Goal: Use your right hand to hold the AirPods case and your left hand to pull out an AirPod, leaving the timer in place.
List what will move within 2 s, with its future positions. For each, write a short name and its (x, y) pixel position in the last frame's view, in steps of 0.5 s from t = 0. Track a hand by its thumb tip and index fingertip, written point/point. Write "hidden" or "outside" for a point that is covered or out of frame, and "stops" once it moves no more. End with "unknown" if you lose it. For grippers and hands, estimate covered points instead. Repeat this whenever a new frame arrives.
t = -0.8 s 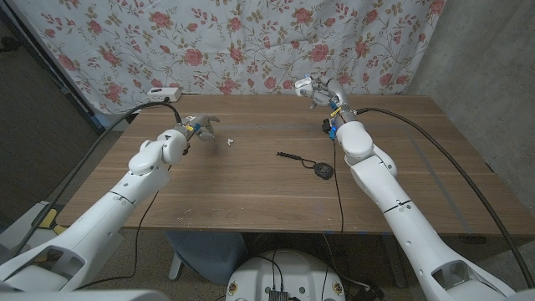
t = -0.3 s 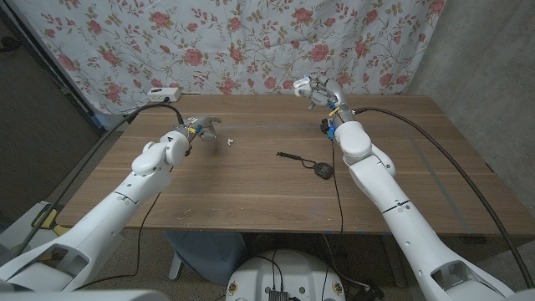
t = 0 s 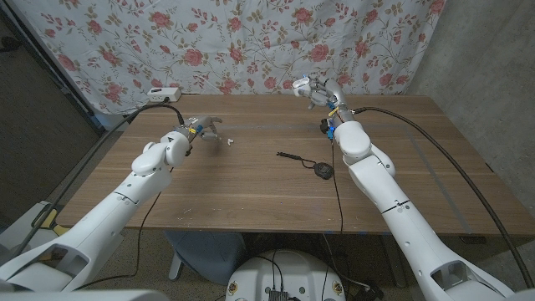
left robot hand: (221, 139)/(222, 121) (222, 138)/(222, 121) (224, 134)/(223, 116) (227, 127)/(223, 107) (229, 120)/(224, 99)

